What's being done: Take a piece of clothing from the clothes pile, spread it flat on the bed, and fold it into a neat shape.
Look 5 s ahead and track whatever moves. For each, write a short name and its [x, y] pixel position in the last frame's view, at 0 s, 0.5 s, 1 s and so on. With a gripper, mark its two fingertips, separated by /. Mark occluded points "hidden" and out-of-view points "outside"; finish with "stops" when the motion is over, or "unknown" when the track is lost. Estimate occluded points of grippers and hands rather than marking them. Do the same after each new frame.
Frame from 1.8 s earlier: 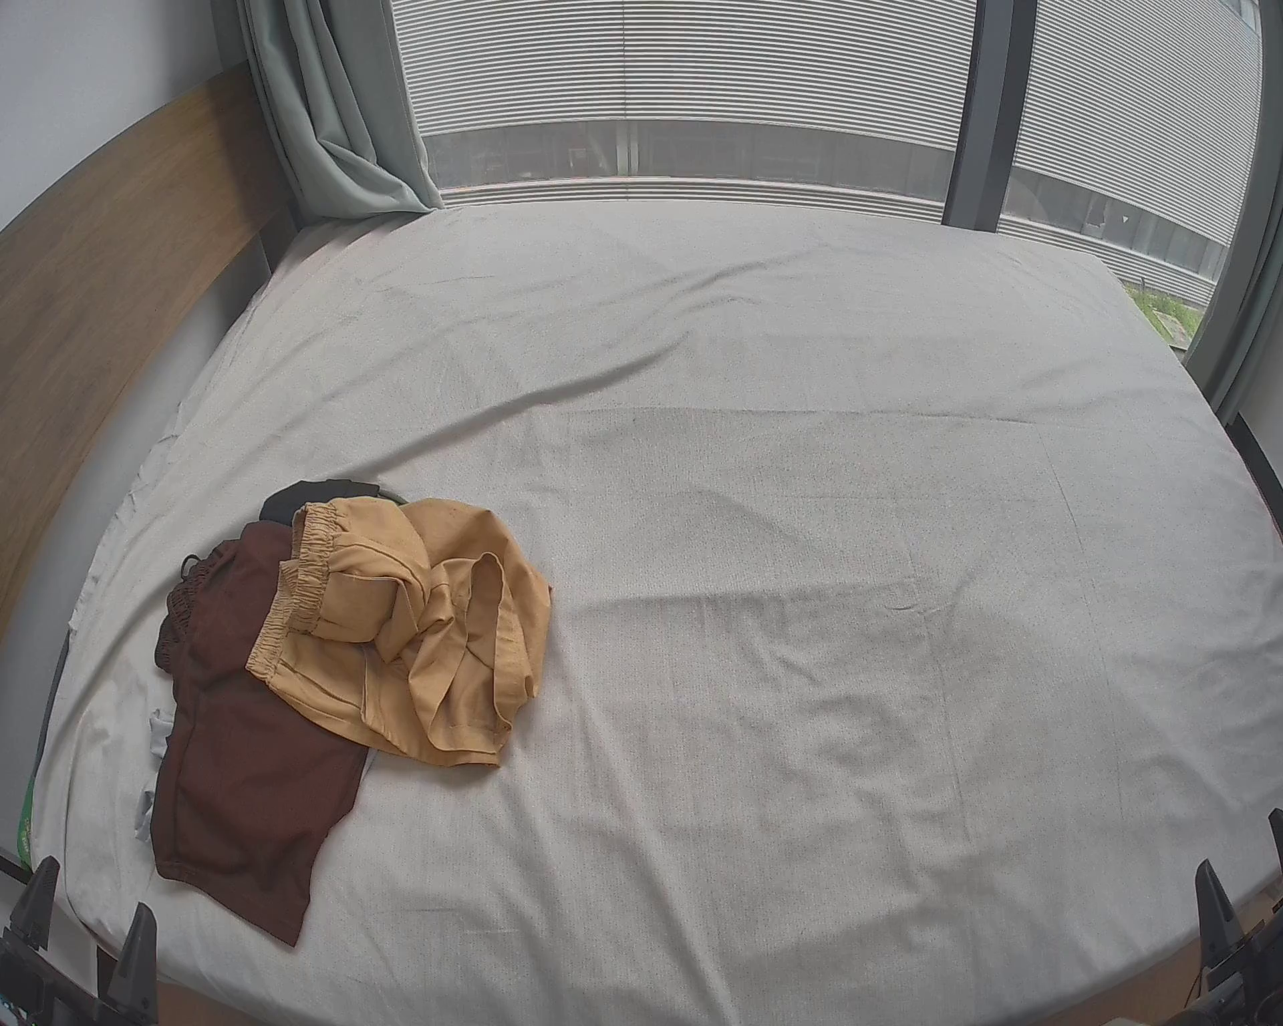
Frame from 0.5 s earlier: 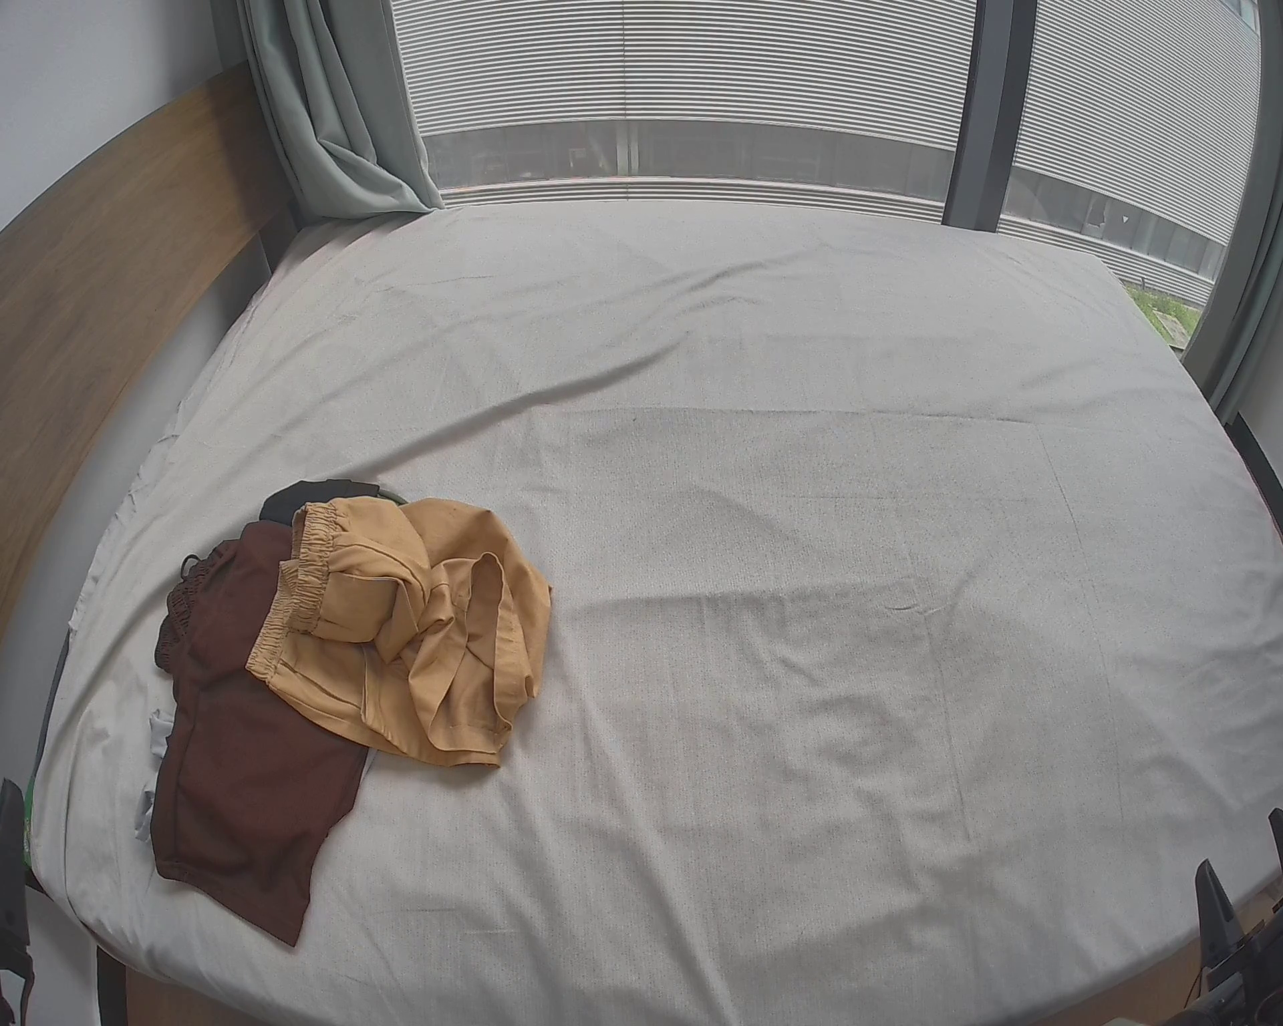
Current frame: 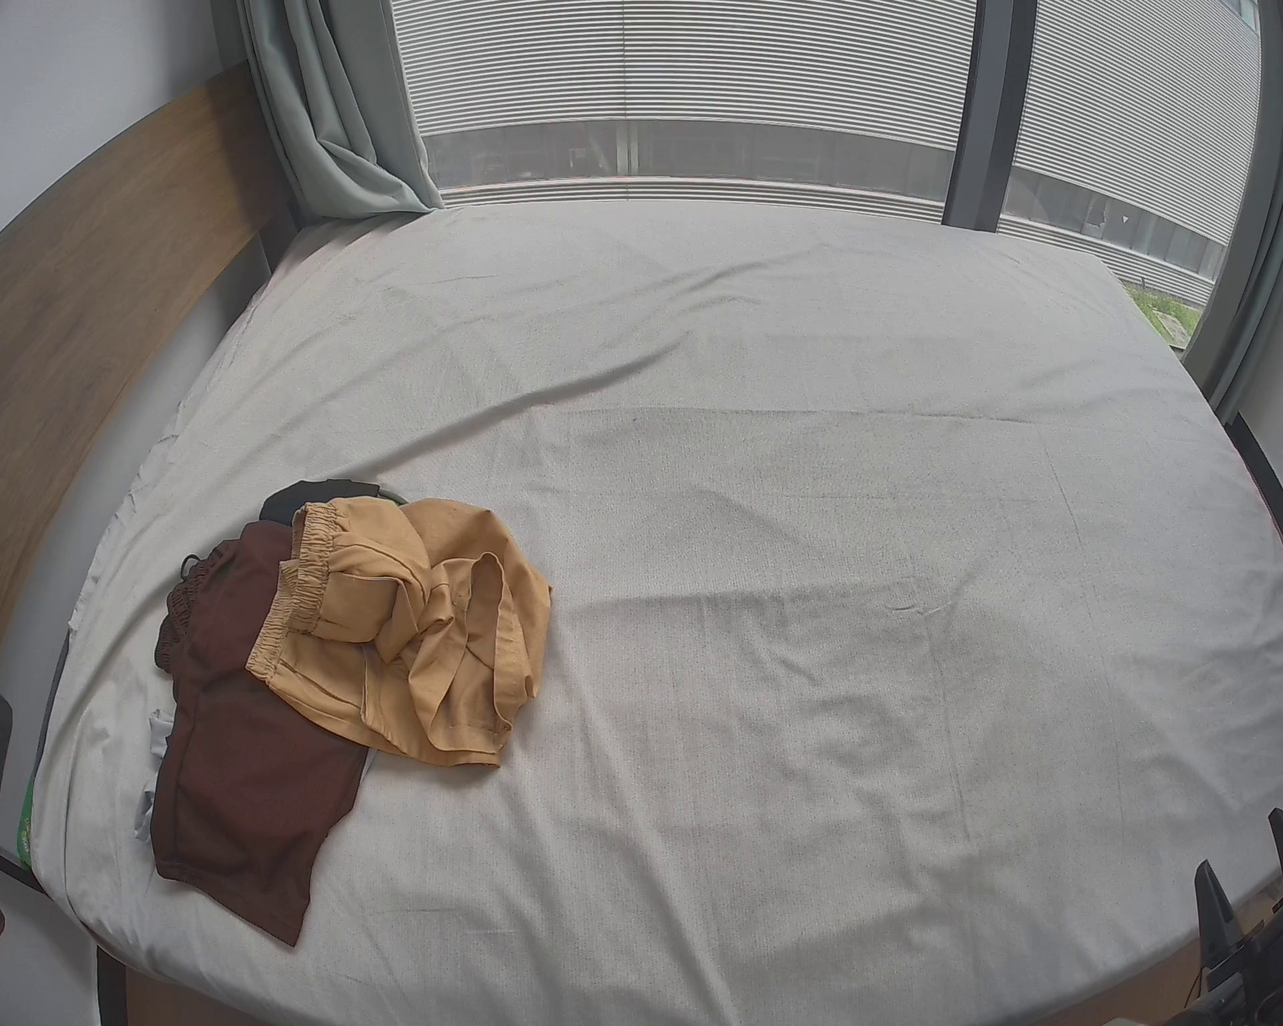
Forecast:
robot's left gripper: outside/[6, 701] [27, 675]/[77, 691] [51, 679]/[102, 689] [80, 661]/[131, 658] [136, 620]/[195, 599] [190, 585]/[256, 566] [215, 560]/[283, 545] [240, 562]/[306, 548] [252, 560]/[312, 546] [279, 550]/[334, 538] [297, 560]/[350, 549]

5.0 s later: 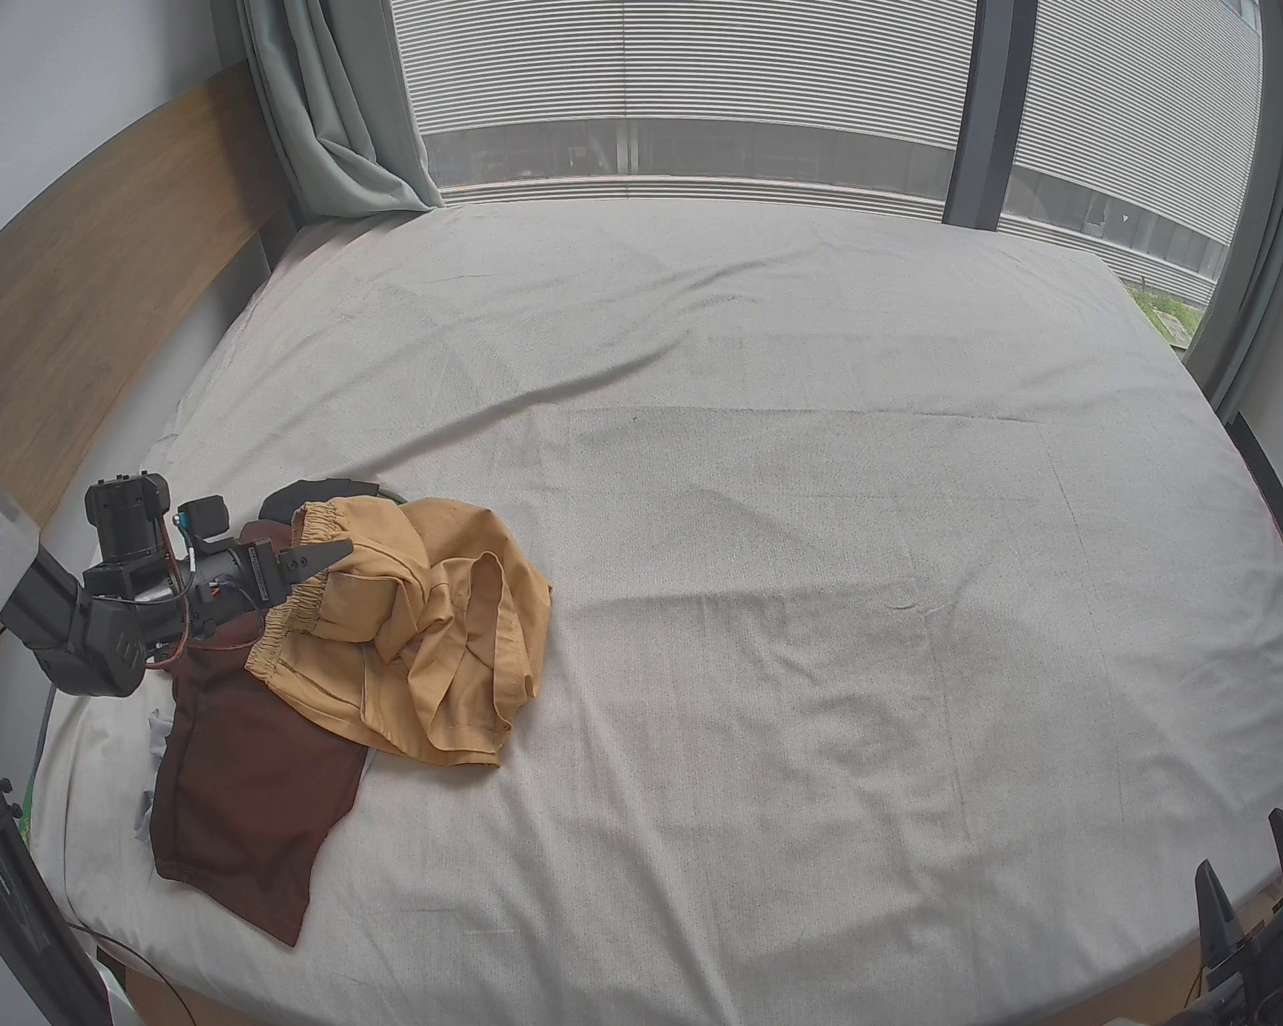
tan drawstring shorts: [411, 629] [411, 629] [411, 629] [411, 629] [411, 626] [410, 617] [409, 612] [410, 612] [420, 613] [436, 612] [451, 611]
robot's left gripper: [297, 560]/[350, 549] [322, 560]/[370, 553] [340, 563]/[387, 558] [369, 575]/[372, 575] [359, 560]/[361, 559] [333, 529]/[336, 527] [318, 502]/[321, 500] [328, 502]/[331, 499] [358, 495]/[360, 491] [413, 481]/[416, 477] [474, 458]/[477, 453]

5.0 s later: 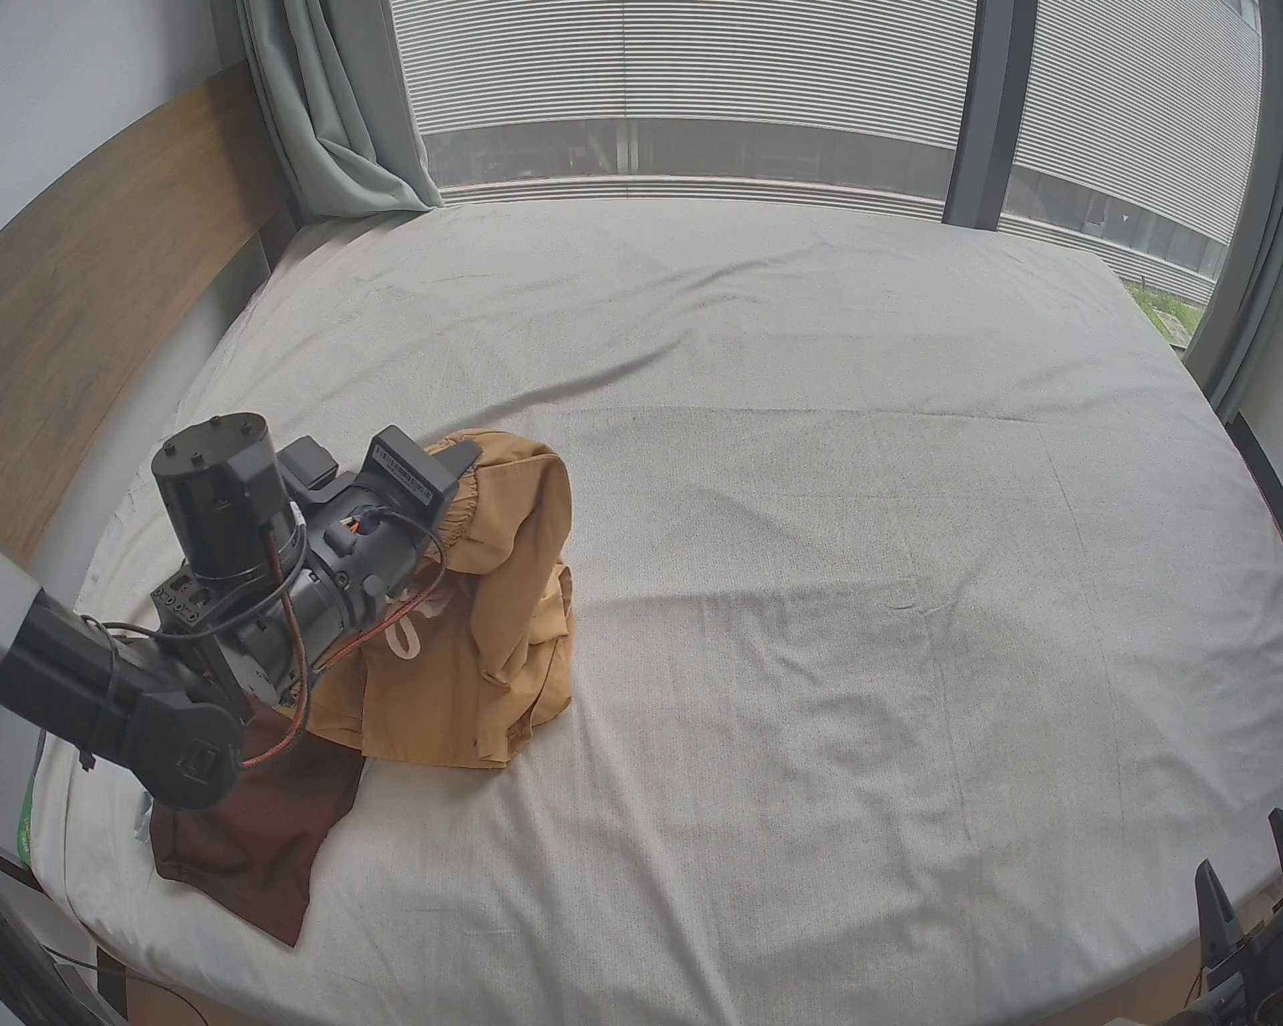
tan drawstring shorts: [451, 611] [471, 609] [490, 606] [565, 607] [630, 618] [683, 647] [727, 655] [809, 647] [927, 554] [862, 607] [788, 670]
robot's left gripper: [474, 458]/[477, 453] [520, 452]/[523, 447] [530, 447]/[533, 442] [627, 436]/[631, 430] [718, 442]/[723, 436] [815, 492]/[820, 487] [904, 518]/[909, 512] [996, 412]/[1001, 405] [971, 193]/[973, 183] [814, 391]/[818, 383] [722, 496]/[726, 491]

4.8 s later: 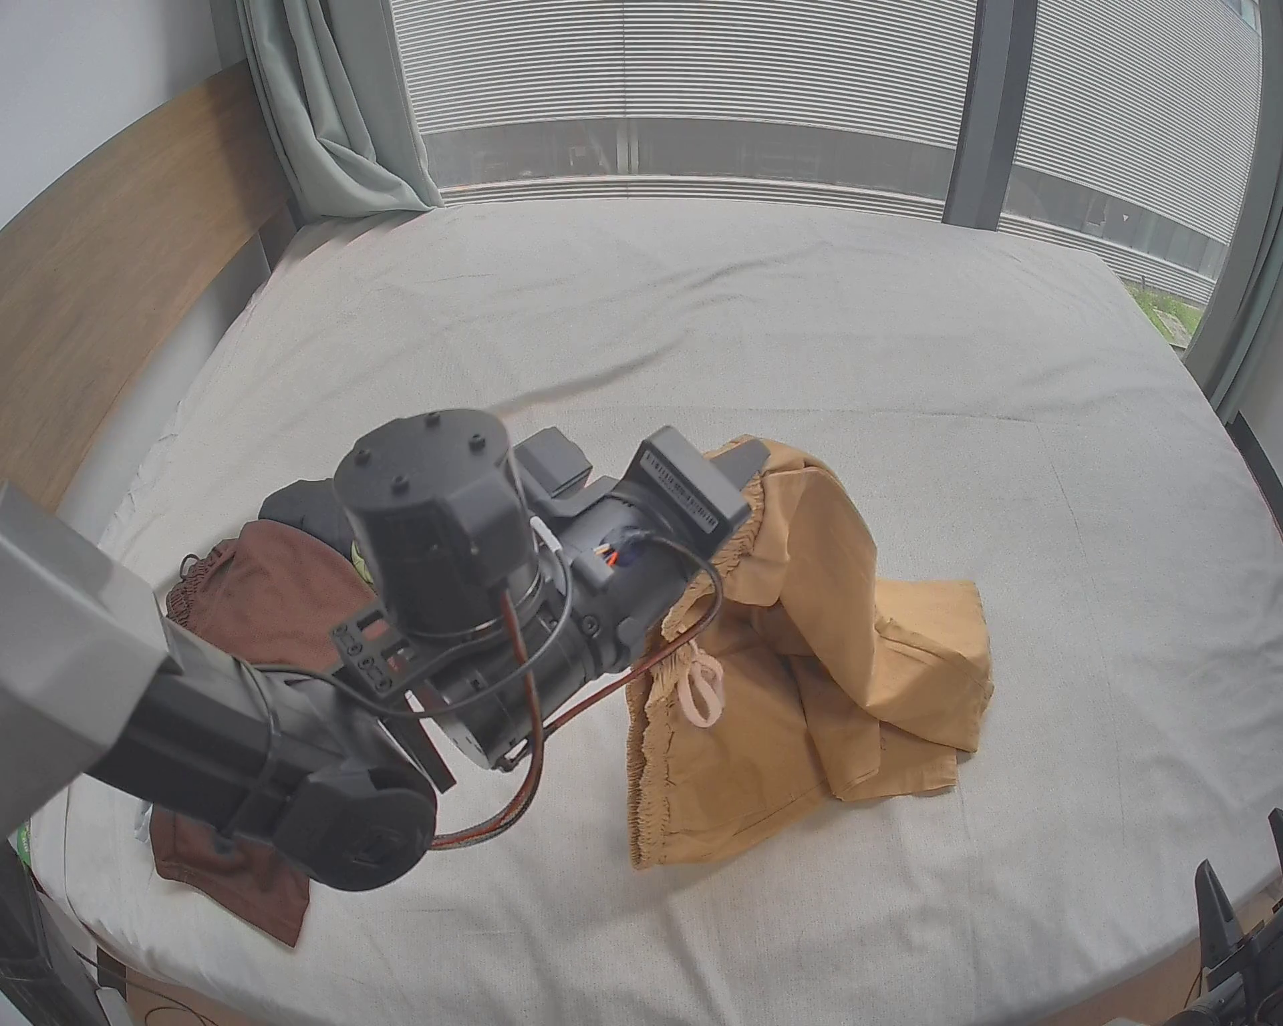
tan drawstring shorts: [794, 663] [779, 679] [764, 695] [757, 691] [746, 691] [734, 689] [730, 687] [728, 687] [718, 685] [713, 684] [707, 683]
robot's left gripper: [756, 459]/[760, 454] [666, 514]/[671, 511] [610, 552]/[614, 550] [590, 538]/[595, 536] [546, 548]/[550, 546] [514, 538]/[518, 537] [516, 539]/[521, 538] [516, 542]/[520, 540] [490, 533]/[494, 532] [488, 531]/[492, 530] [468, 526]/[472, 525]
robot's right gripper: [1205, 862]/[1273, 812] [1205, 862]/[1273, 812] [1205, 862]/[1273, 812] [1205, 862]/[1274, 812] [1205, 862]/[1273, 812] [1205, 862]/[1273, 812] [1205, 862]/[1273, 812] [1205, 862]/[1273, 812] [1225, 845]/outside [1253, 742]/outside [1117, 715]/[1166, 686]

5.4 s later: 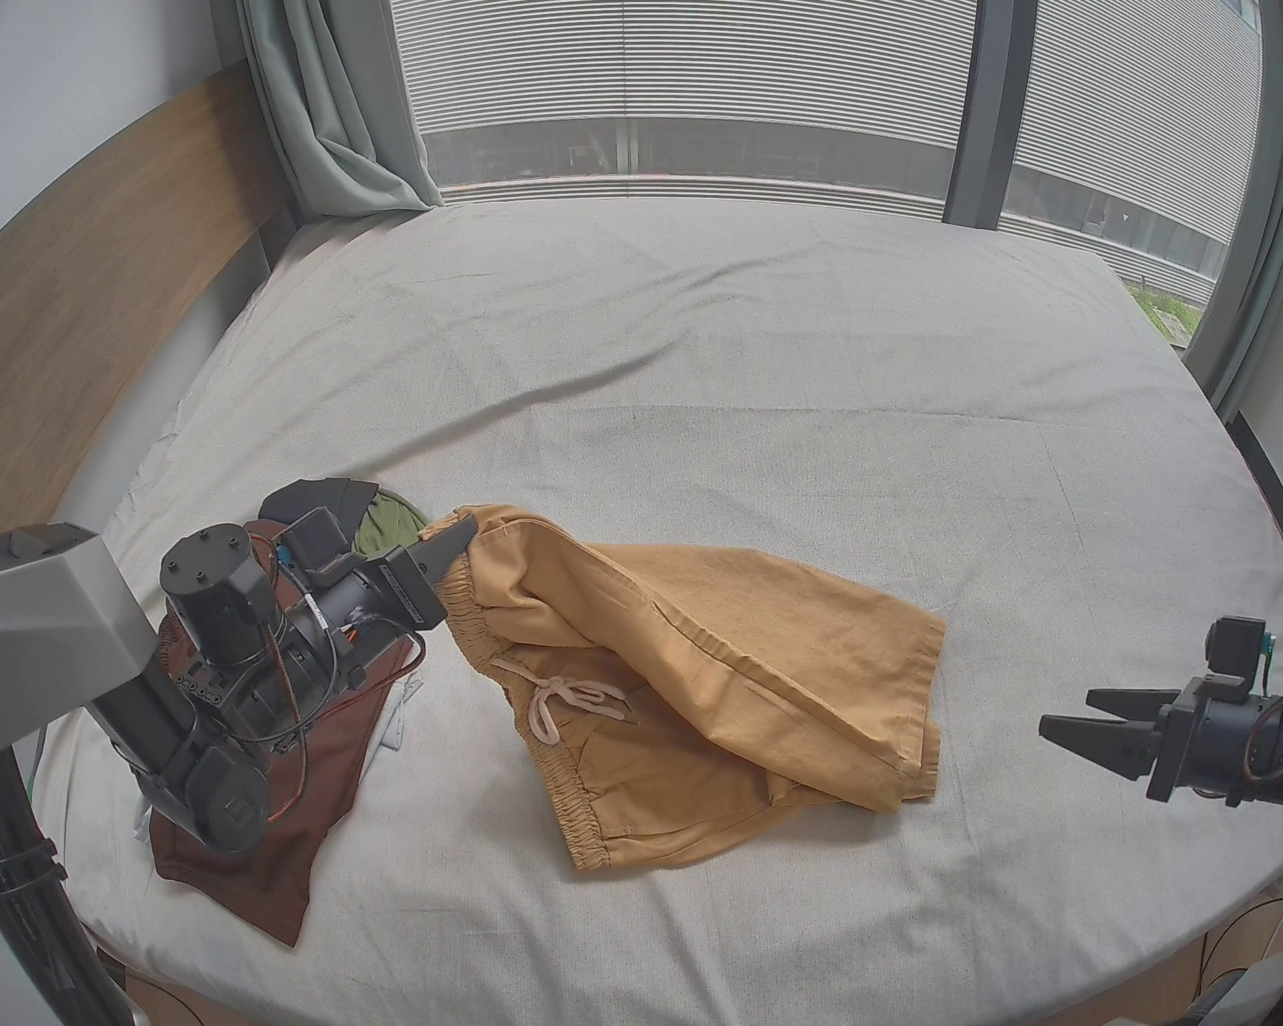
robot's right gripper: [1044, 719]/[1090, 692] [982, 706]/[1034, 692] [942, 724]/[996, 712] [913, 746]/[968, 740] [886, 754]/[941, 753] [864, 751]/[917, 752] [837, 774]/[890, 778] [835, 772]/[888, 772] [840, 757]/[889, 754] [833, 747]/[862, 747] [873, 699]/[875, 699]

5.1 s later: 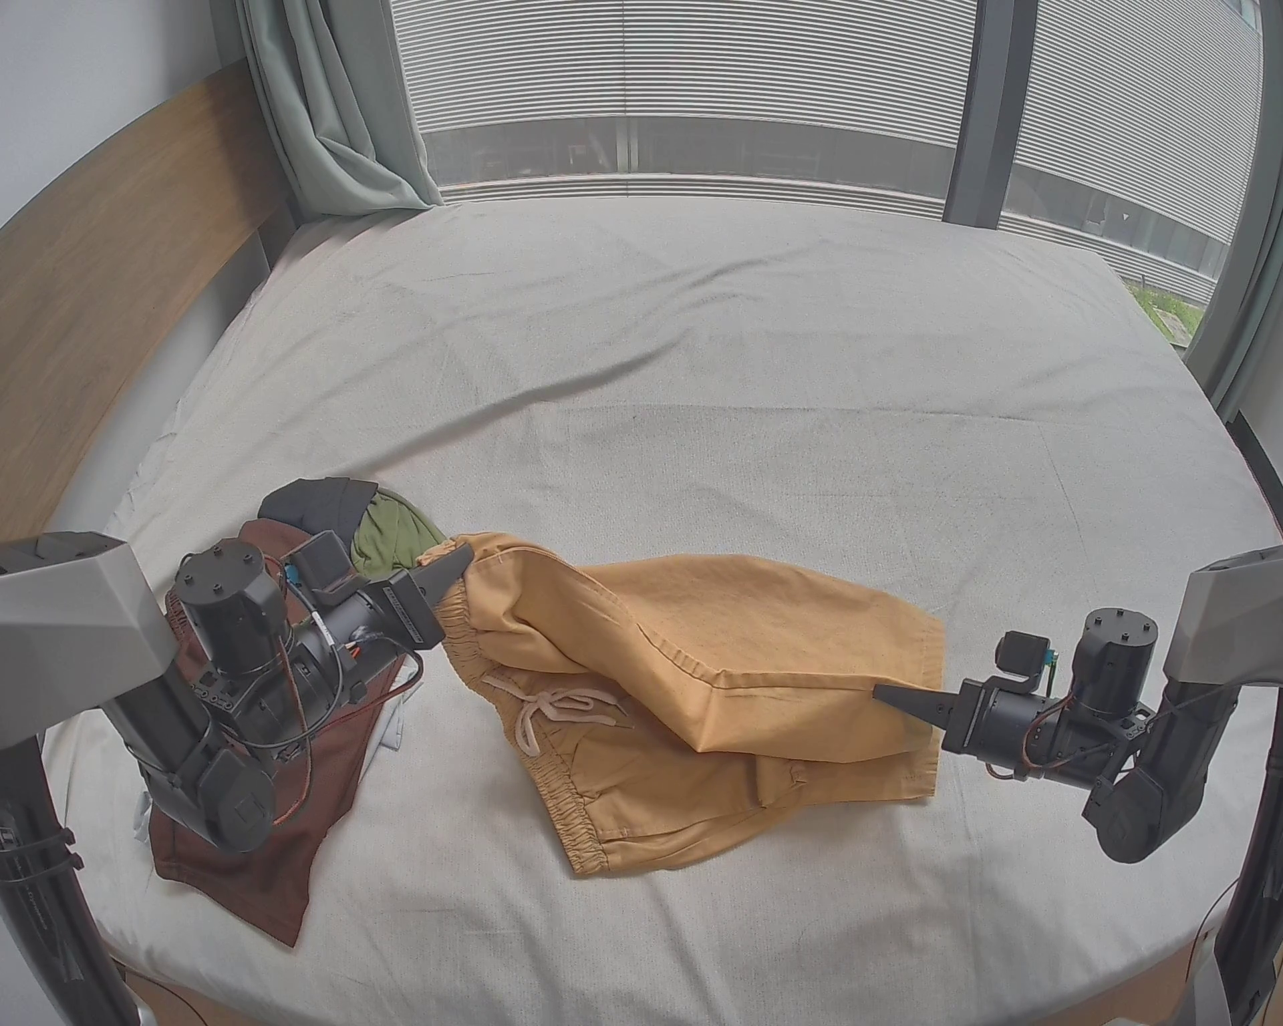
tan drawstring shorts: [698, 693] [696, 693] [696, 693] [696, 693] [670, 669] [660, 667] [656, 671] [668, 666] [680, 657] [691, 647] [695, 640]
robot's left gripper: [466, 556]/[470, 555] [468, 560]/[472, 559] [468, 558]/[472, 557] [468, 556]/[472, 555] [438, 499]/[441, 499] [415, 499]/[418, 499] [410, 503]/[413, 504] stops
robot's right gripper: [876, 687]/[878, 688] [840, 696]/[866, 702] [814, 714]/[851, 720] [835, 716]/[837, 716] [857, 717]/[858, 717] [854, 724]/[855, 723] [857, 704]/[858, 704] [904, 624]/[904, 625] [947, 564]/[948, 565] [976, 530]/[977, 531] [993, 517]/[993, 519]

